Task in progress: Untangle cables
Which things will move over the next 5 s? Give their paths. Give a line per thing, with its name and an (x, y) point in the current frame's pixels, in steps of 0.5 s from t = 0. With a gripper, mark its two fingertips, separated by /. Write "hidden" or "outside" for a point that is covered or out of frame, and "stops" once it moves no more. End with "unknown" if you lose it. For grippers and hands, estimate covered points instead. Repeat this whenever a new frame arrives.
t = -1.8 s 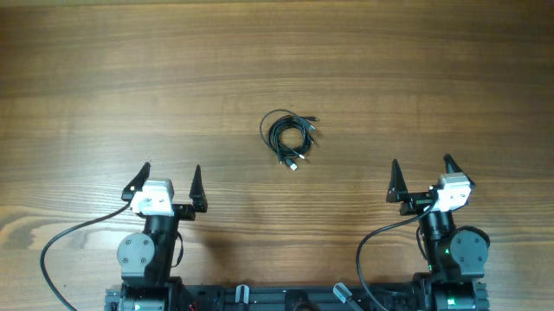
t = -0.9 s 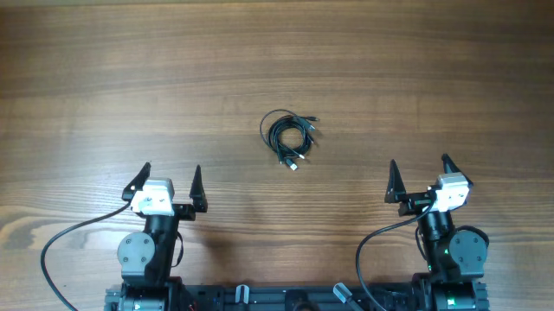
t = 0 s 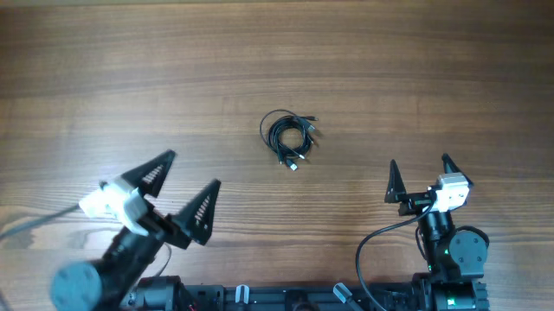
thick black cable: (288, 136) (288, 136) (288, 136) (288, 136) (288, 136) (285, 104) (296, 82) (282, 95) (294, 120) (299, 137) (278, 121)
thin black cable bundle: (291, 140) (291, 140) (291, 140) (291, 140) (291, 140) (278, 140) (281, 145) (273, 160) (329, 149) (367, 141) (332, 147)
robot's left gripper: (175, 152)/(217, 179) (193, 145)/(225, 138) (200, 160)/(231, 139) (248, 146)/(274, 131) (259, 126)/(263, 124) (280, 88)/(280, 88) (279, 19)/(279, 19) outside (261, 23)/(261, 23) (178, 126)/(178, 126) (214, 36)/(215, 36)
robot's right gripper: (394, 161)/(442, 155) (376, 188)/(394, 159) (389, 145)/(423, 142) (351, 158)/(381, 167) (325, 168)/(357, 173) (323, 155)/(362, 160) (306, 128)/(339, 126) (297, 123)/(324, 123) (346, 121)/(347, 121) (472, 56)/(472, 56) (454, 97)/(454, 97)

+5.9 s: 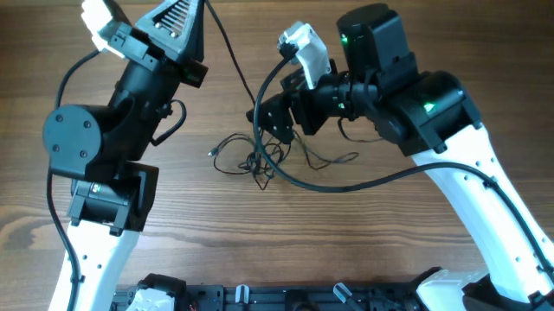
thick black cable: (241, 91) (263, 77) (316, 66) (341, 74) (338, 75) (329, 78) (323, 88) (324, 106) (325, 124) (322, 115) (323, 107)
thin black cable bundle: (270, 157) (270, 148) (296, 140) (307, 147) (296, 147) (292, 145) (277, 153) (243, 149) (210, 145) (235, 116) (253, 93)
robot's left gripper: outside outside (230, 106)/(241, 73) (273, 124)/(298, 96) (293, 120)/(294, 118) (282, 109)/(300, 87) (289, 105)/(290, 105) (215, 121)/(215, 121) (219, 101)/(219, 101) (260, 61)/(260, 61) (261, 41)/(261, 40)
robot's right gripper: (249, 116)/(281, 85) (243, 90)/(244, 90) (347, 31)/(347, 31) (334, 23)/(335, 23) (334, 29)/(335, 29) (325, 29)/(325, 29) (321, 35)/(321, 35) outside (538, 29)/(542, 32) (349, 63)/(401, 74) (267, 125)/(305, 98)

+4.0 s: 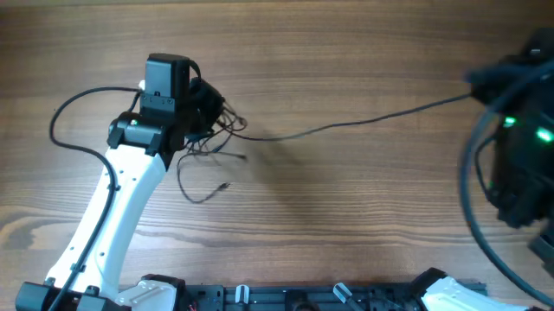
thick black cable: (325, 124) (322, 115) (323, 107) (333, 104) (333, 104) (331, 106) (330, 107) (328, 107) (327, 105) (325, 103) (322, 107)
thin black cable bundle: (210, 145) (235, 116) (253, 93) (246, 93) (238, 93) (237, 92) (235, 91) (235, 91) (235, 92) (236, 93) (249, 104)
robot's left gripper: (219, 101)/(219, 101) (260, 61)/(260, 61) (261, 41)/(261, 40) (242, 31)/(242, 31) (224, 30)/(224, 30) (209, 35)/(209, 35) (211, 36)/(211, 36) (211, 37)/(211, 37) (212, 37)/(212, 37) (212, 37)/(212, 37) (216, 58)/(216, 58)
robot's right gripper: (538, 29)/(542, 32) (349, 63)/(401, 74) (267, 125)/(305, 98) (247, 112)/(281, 84) (231, 89)/(258, 70) (300, 43)/(344, 44) (263, 74)/(295, 100) (243, 89)/(263, 116) (268, 88)/(280, 102) (263, 95)/(272, 106) (293, 79)/(293, 79)

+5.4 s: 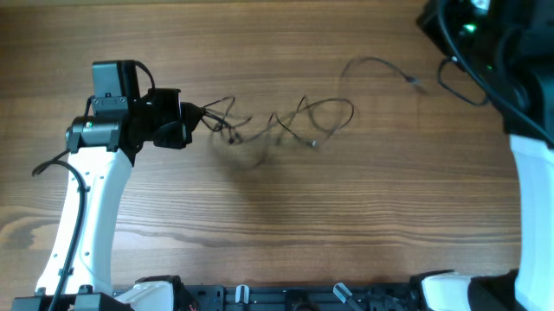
thick black cable: (316, 117) (316, 119) (316, 121) (316, 121) (322, 115) (340, 97) (359, 78) hidden hidden hidden (102, 30)
thin black cable bundle: (273, 124) (267, 137) (262, 144) (257, 142) (269, 145) (308, 154) (348, 163) (348, 159) (344, 153) stops
robot's left gripper: (203, 112)/(203, 111) (199, 145)/(209, 108) (256, 134)/(294, 125) (298, 134)/(329, 143) (306, 145)/(318, 150) (327, 149)/(327, 149) (380, 46)/(380, 46) outside outside (51, 71)/(80, 39) (108, 84)/(140, 63)
robot's right gripper: (428, 6)/(428, 6) (417, 39)/(435, 54) (365, 51)/(408, 77) (405, 42)/(446, 73) (405, 42)/(446, 73) (408, 47)/(450, 78) (411, 56)/(454, 86) (401, 71)/(446, 96) (377, 94)/(418, 114) (360, 104)/(402, 120) (344, 107)/(387, 120)

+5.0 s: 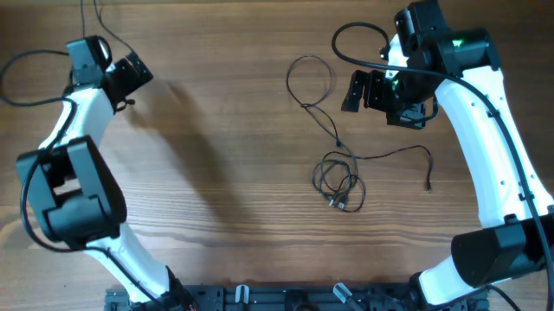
thick black cable: (102, 30) (105, 37) (114, 48) (126, 59) (125, 59) (124, 60) (124, 65) (125, 74) (126, 75) (122, 73) (128, 62)
robot's left gripper: (111, 88)/(143, 67) (104, 91)/(138, 82) (131, 91)/(131, 91) (139, 50)/(153, 19) (105, 83)/(139, 63) (113, 77)/(145, 64) (116, 92)/(116, 92) (94, 98)/(99, 83) (102, 109)/(111, 96) (106, 106)/(107, 106) (113, 66)/(104, 30)

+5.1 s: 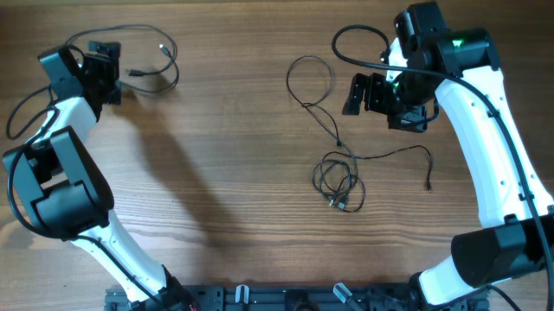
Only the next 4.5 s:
thick black cable: (130, 59) (129, 59) (127, 59) (126, 53) (126, 47) stops
thin black cable bundle: (343, 151) (343, 151) (343, 151) (343, 151) (343, 151) (343, 151) (343, 151) (345, 152) (350, 155) (356, 158)
robot's left gripper: (120, 81)/(121, 46) (101, 81)/(119, 61) (147, 99)/(147, 99) (151, 70)/(152, 69) (184, 73)/(215, 51) (230, 131)/(269, 116) stops
robot's right gripper: (345, 111)/(388, 125) (338, 110)/(381, 122) (336, 111)/(379, 123) (336, 115)/(380, 126) (342, 118)/(387, 129) (399, 96)/(443, 115) (322, 96)/(358, 95) (326, 117)/(332, 117) (360, 57)/(361, 57) (416, 74)/(417, 74)

